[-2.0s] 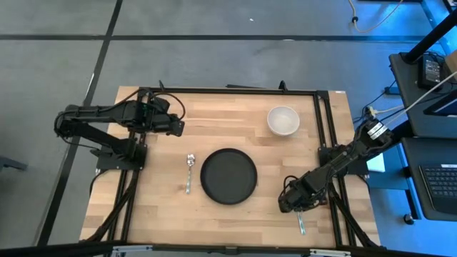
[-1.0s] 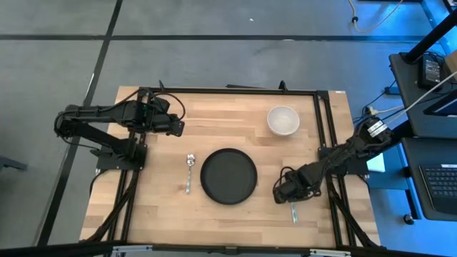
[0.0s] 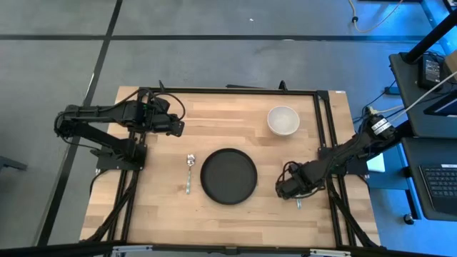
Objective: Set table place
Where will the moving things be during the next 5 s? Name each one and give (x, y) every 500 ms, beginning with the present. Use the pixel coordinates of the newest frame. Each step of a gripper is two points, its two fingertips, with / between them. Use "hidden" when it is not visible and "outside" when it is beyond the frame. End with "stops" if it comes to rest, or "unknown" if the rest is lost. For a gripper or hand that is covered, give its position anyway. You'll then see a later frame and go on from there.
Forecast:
silver fork: (296, 185) (295, 184) (293, 186) (288, 183) (286, 172) (278, 170) (270, 168) (266, 168) (266, 172) (267, 174) (266, 176)
robot's right gripper: (296, 193)/(299, 192) (295, 197)/(298, 196) (295, 199)/(298, 198) (291, 196)/(292, 196) (286, 184)/(288, 184) (280, 177)/(282, 177) (262, 180)/(264, 180) (264, 180)/(265, 180) (265, 185)/(266, 185) (265, 186)/(266, 187) (265, 189)/(266, 189)

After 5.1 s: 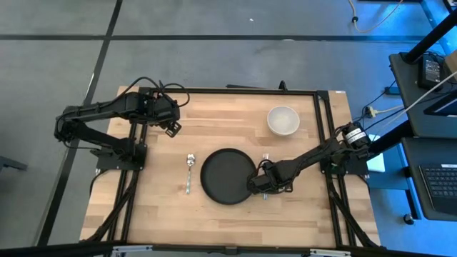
robot's right gripper: (265, 189)/(266, 189) (264, 189)/(267, 189) (262, 189)/(267, 189) (262, 189)/(267, 189) (262, 190)/(267, 190) (264, 190)/(269, 190) (263, 188)/(268, 188) (270, 154)/(276, 152) (276, 128)/(281, 125) (274, 126)/(278, 124) (273, 132)/(277, 130)

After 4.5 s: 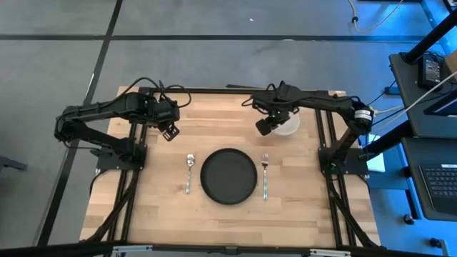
white bowl: (283, 121) (283, 122) (282, 124) (281, 124) (281, 124) (280, 122) (273, 114) (252, 117) (235, 138) (230, 158) (231, 170)
robot's right gripper: (274, 126)/(278, 124) (273, 132)/(277, 130) (268, 128)/(272, 126) (266, 126)/(270, 124) (265, 130)/(269, 128) (270, 131)/(270, 131) (259, 119)/(259, 119) (240, 125)/(240, 125) (232, 157)/(232, 156) (231, 180)/(231, 180) (232, 188)/(232, 188)

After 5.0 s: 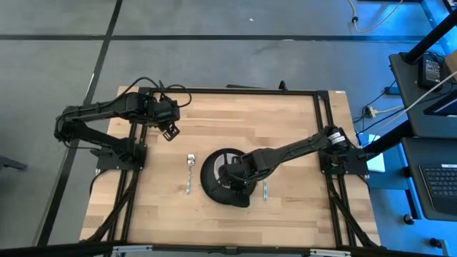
robot's left gripper: (166, 118)/(168, 121) (166, 118)/(168, 121) (166, 118)/(168, 121) (166, 118)/(168, 121) (166, 118)/(168, 121) (166, 118)/(168, 121) (166, 118)/(168, 121) (166, 121)/(169, 124) (148, 106)/(149, 110) (120, 96)/(121, 99) (134, 106)/(134, 109)
robot's right gripper: (232, 188)/(232, 188) (232, 189)/(232, 189) (232, 190)/(232, 189) (228, 191)/(228, 189) (228, 192)/(229, 190) (224, 191)/(225, 188) (236, 186)/(237, 184) (243, 181)/(244, 179) (256, 148)/(257, 146) (296, 124)/(296, 121) (318, 114)/(317, 112)

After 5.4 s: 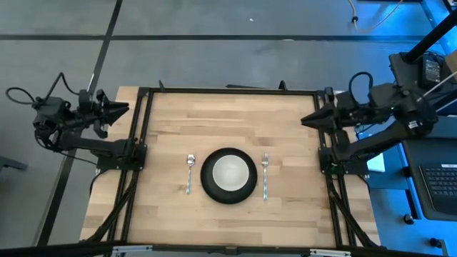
robot's left gripper: (130, 105)/(130, 108) (130, 104)/(130, 107) (140, 105)/(140, 109) (151, 113)/(152, 117) (167, 137)/(166, 141) (177, 148)/(176, 152) (178, 148)/(177, 152) stops
robot's right gripper: (302, 124)/(302, 121) (293, 119)/(293, 117) (296, 129)/(295, 127) (288, 136)/(288, 135) (286, 144)/(286, 142) (286, 145)/(285, 143) (283, 145)/(282, 143) (283, 145)/(283, 143) (283, 139)/(283, 137) (283, 139)/(282, 138) (288, 142)/(288, 140)

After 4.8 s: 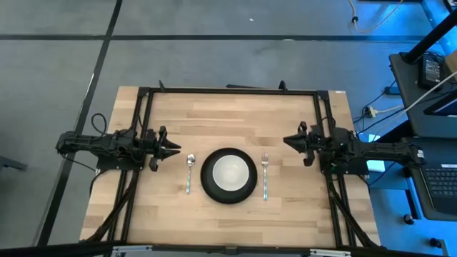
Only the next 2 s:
robot's right gripper: (284, 141)/(283, 139) (297, 143)/(296, 141) stops

